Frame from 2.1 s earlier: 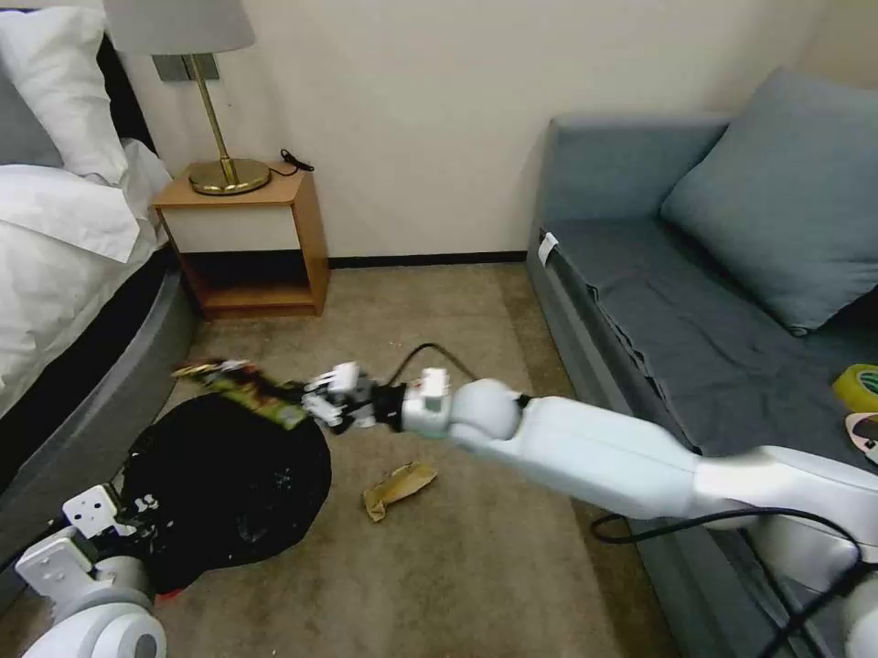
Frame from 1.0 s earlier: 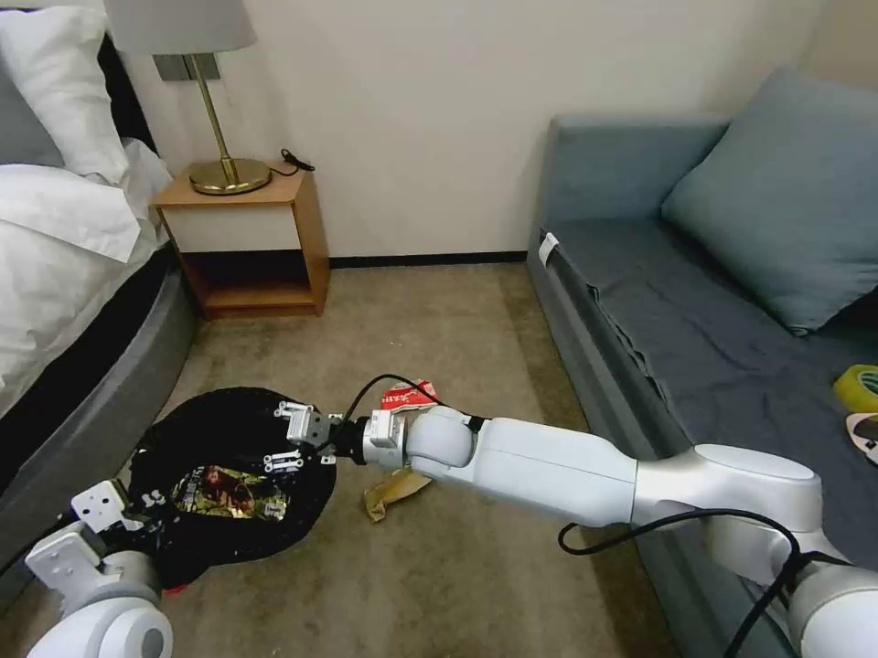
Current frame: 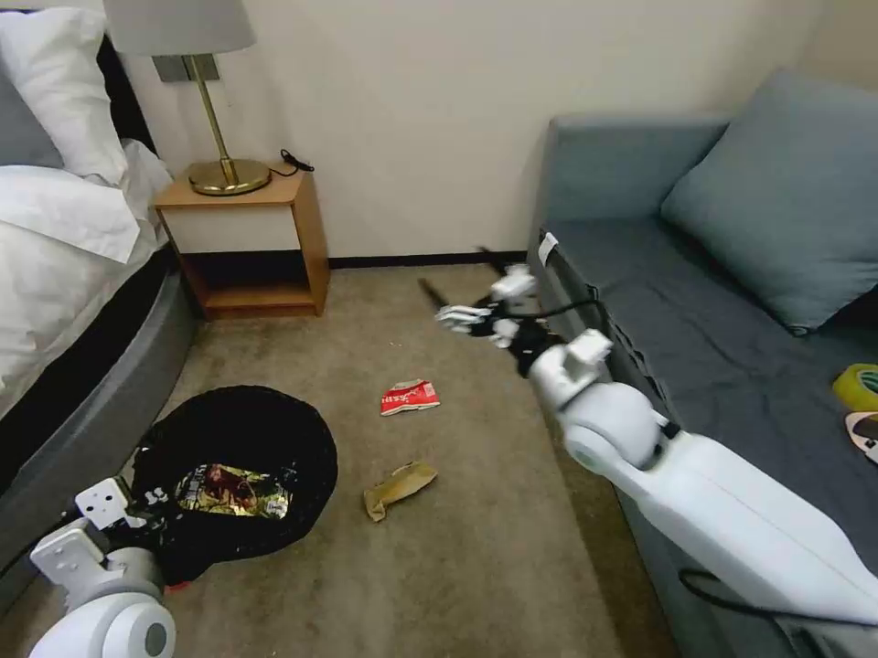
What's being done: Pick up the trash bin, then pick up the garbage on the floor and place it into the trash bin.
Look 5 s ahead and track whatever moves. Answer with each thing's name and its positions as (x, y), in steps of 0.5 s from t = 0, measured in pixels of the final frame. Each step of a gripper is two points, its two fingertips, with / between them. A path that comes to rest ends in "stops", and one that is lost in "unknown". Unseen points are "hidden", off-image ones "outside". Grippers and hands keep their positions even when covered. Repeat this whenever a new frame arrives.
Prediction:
trash bin with black liner: (235, 478) (234, 478) (233, 479) (232, 480) (231, 480) (227, 479) (224, 478) (217, 478) stops
gold foil snack wrapper: (233, 492) (232, 492) (231, 493) (230, 493) (229, 493) (226, 493) (222, 492) (215, 493) (217, 492) (214, 493) (210, 495)
crumpled brown paper: (399, 489) (399, 489) (399, 489) (398, 500) (396, 528) (395, 536) stops
red and white wrapper: (409, 398) (409, 398) (409, 398) (409, 405) (409, 423) (409, 428) stops
robot's left gripper: (152, 485)/(154, 484) (150, 487)/(152, 485) (148, 486)/(150, 485) (148, 486)/(150, 485) (148, 487)/(151, 486) (140, 487)/(142, 486) (139, 487)/(142, 485) (131, 488)/(134, 486) (134, 487)/(136, 486) (133, 489)/(135, 487) (124, 492)/(127, 490)
robot's right gripper: (492, 250)/(433, 281) (590, 293)/(520, 300) (566, 356)/(495, 363) (558, 356)/(489, 366) (554, 357)/(485, 368) (532, 342)/(467, 362) (487, 315)/(437, 350) (441, 357)/(408, 399) (403, 420)/(400, 468) (390, 476)/(402, 524) (403, 495)/(418, 540)

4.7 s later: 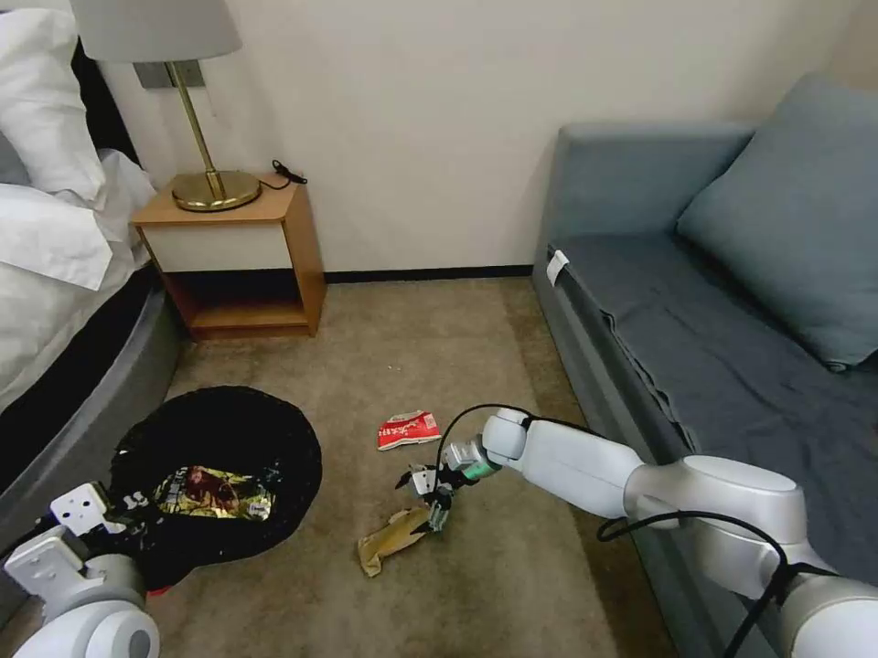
trash bin with black liner: (215, 480) (210, 481) (210, 484) (211, 484) (213, 485) (215, 485) (217, 484) (219, 484) (232, 484) stops
gold foil snack wrapper: (213, 493) (209, 496) (209, 498) (210, 498) (211, 499) (214, 498) (216, 497) (218, 496) (228, 496) stops
crumpled brown paper: (395, 539) (395, 539) (395, 539) (394, 537) (392, 536) (397, 506) (402, 476) (407, 446) (324, 384) (236, 408) (209, 441)
robot's left gripper: (131, 489)/(133, 488) (124, 492)/(126, 491) (123, 494)/(125, 493) (126, 494)/(128, 493) (127, 495)/(129, 494) (126, 498)/(128, 496) (126, 495)/(128, 493) (138, 491)/(140, 490) (150, 487)/(152, 486) stops
robot's right gripper: (399, 485)/(413, 531) (404, 499)/(419, 544) (404, 502)/(419, 545) (402, 507)/(411, 541) (403, 517)/(407, 534) (404, 526)/(405, 528) (406, 514)/(406, 515) (428, 438)/(428, 439) (356, 382)/(355, 382) (243, 429)/(243, 429) (244, 459)/(244, 459)

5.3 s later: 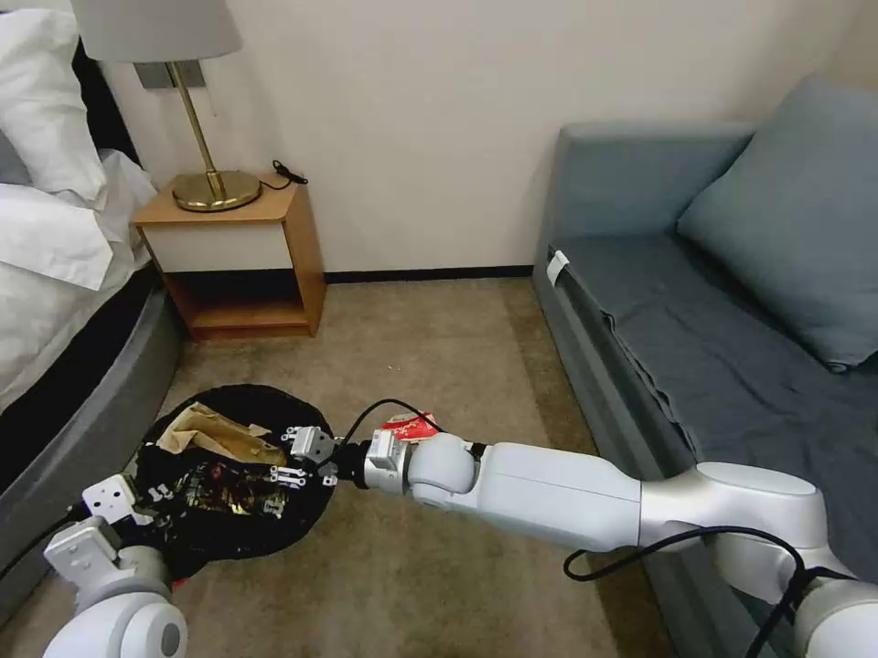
crumpled brown paper: (221, 437) (229, 495) (231, 493) (232, 493) (233, 493) (229, 493) stops
red and white wrapper: (409, 430) (409, 430) (409, 430) (409, 430) (409, 430) (409, 430) (410, 440) (409, 459) (408, 484) (407, 509) (405, 528)
robot's right gripper: (253, 444)/(245, 466) (258, 418)/(235, 477) (340, 311)/(303, 363) (554, 234)/(489, 256) (591, 310)/(519, 321) (543, 363)/(475, 375) (536, 363)/(468, 377) (533, 362)/(466, 377) (528, 362)/(462, 377) (521, 361)/(456, 377) (512, 357)/(448, 377)

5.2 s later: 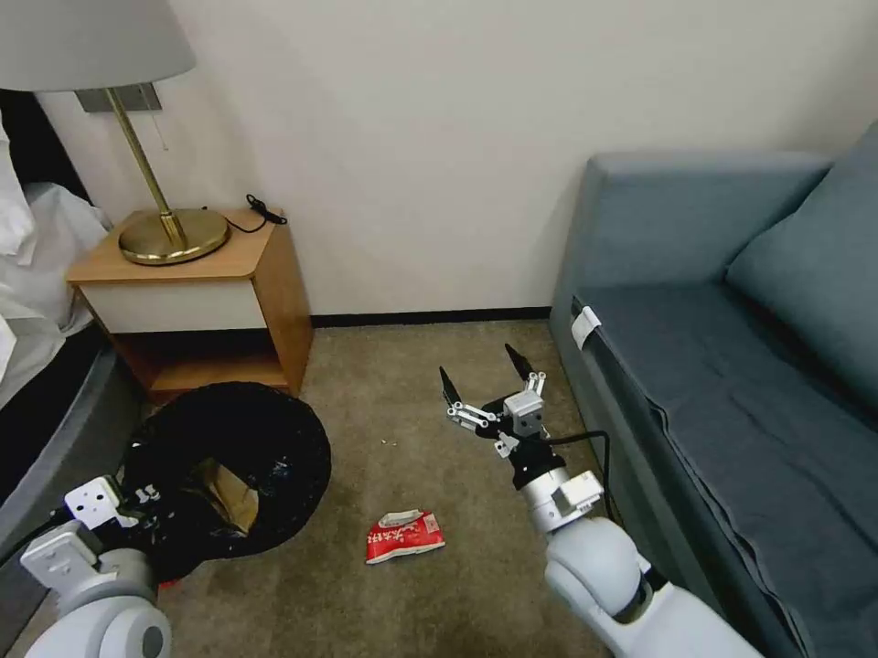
red and white wrapper: (405, 536) (405, 536) (405, 536) (405, 536) (405, 536) (405, 536) (405, 536) (405, 536) (401, 533) (406, 508) (423, 447)
robot's right gripper: (505, 348)/(443, 373) (473, 342)/(426, 375) (443, 404)/(406, 430) (424, 432)/(415, 481) (411, 456)/(413, 505) (394, 479)/(398, 527) (407, 489)/(411, 535) (413, 501)/(416, 531) (414, 517)/(415, 521) (408, 508)/(408, 508) (442, 439)/(442, 439)

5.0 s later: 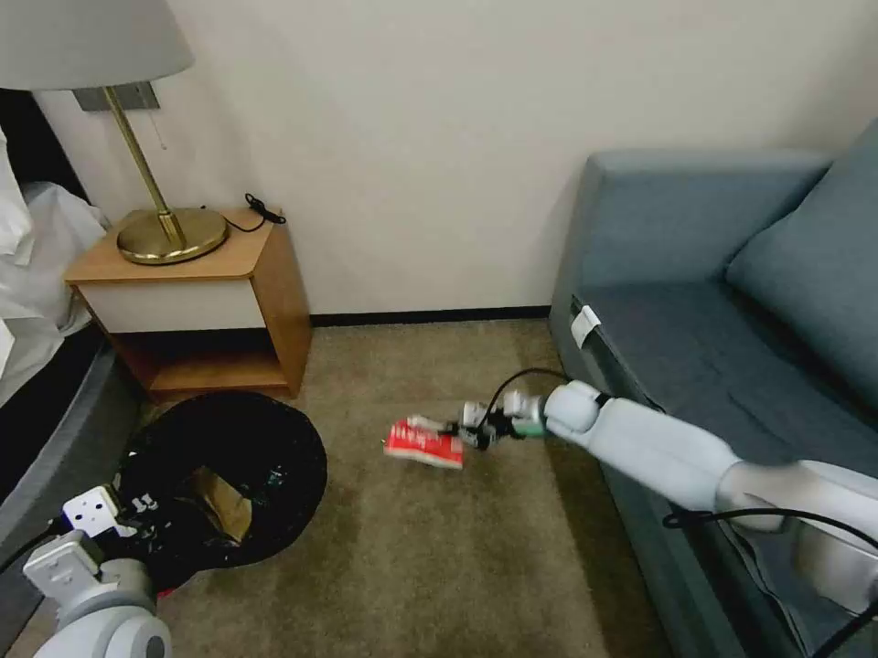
trash bin with black liner: (221, 484) (229, 489) (233, 488) (234, 485) (236, 485) (240, 485) (253, 497) (270, 515) (275, 526) (266, 528) (267, 529)
red and white wrapper: (424, 443) (373, 392) (308, 409) (239, 451) (238, 483) (244, 503) (255, 518) (278, 533) (288, 542) (281, 543) (280, 544)
robot's left gripper: (137, 491)/(139, 489) (143, 492)/(146, 491) (148, 492)/(150, 491) (148, 488)/(150, 487) (152, 486)/(154, 485) (154, 487)/(156, 485) (168, 502)/(170, 500) (202, 522)/(203, 520) (208, 542)/(209, 541) (194, 545)/(200, 540) (162, 513)/(200, 488)
robot's right gripper: (442, 433)/(442, 433) (407, 381)/(407, 381) (322, 396)/(322, 397) (260, 448)/(259, 449) (258, 455)/(255, 462) (266, 420)/(251, 463) (312, 361)/(283, 423) (373, 341)/(340, 398) (401, 356)/(366, 411) (408, 366)/(373, 419) (430, 351)/(388, 397)

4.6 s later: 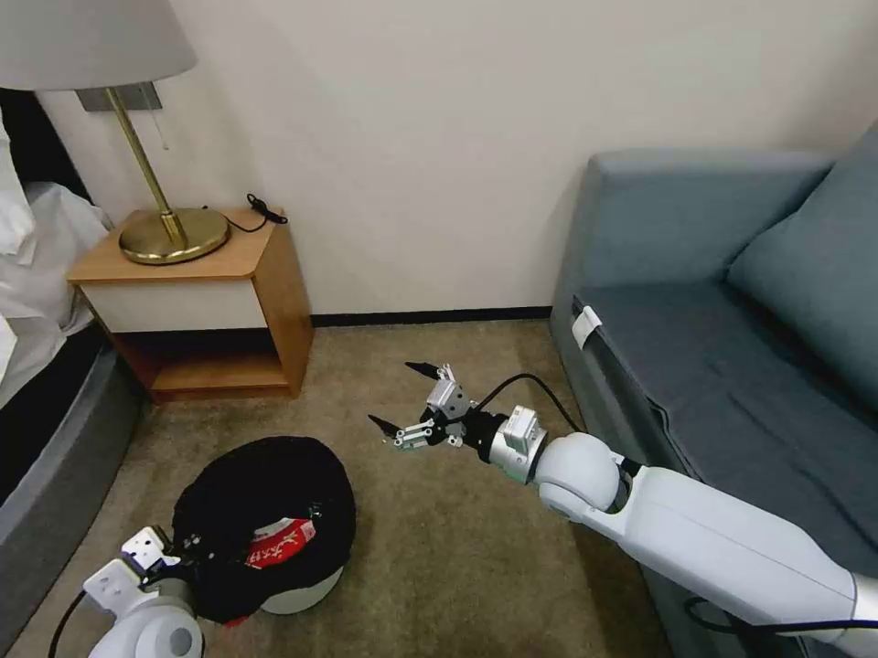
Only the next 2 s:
robot's left gripper: (187, 544)/(198, 534) (162, 495)/(209, 469) (195, 445)/(261, 438) (223, 427)/(293, 429) (218, 427)/(289, 429)
robot's right gripper: (410, 367)/(373, 419) (447, 336)/(400, 378) (582, 286)/(512, 302) (696, 358)/(609, 350) (675, 375)/(591, 366)

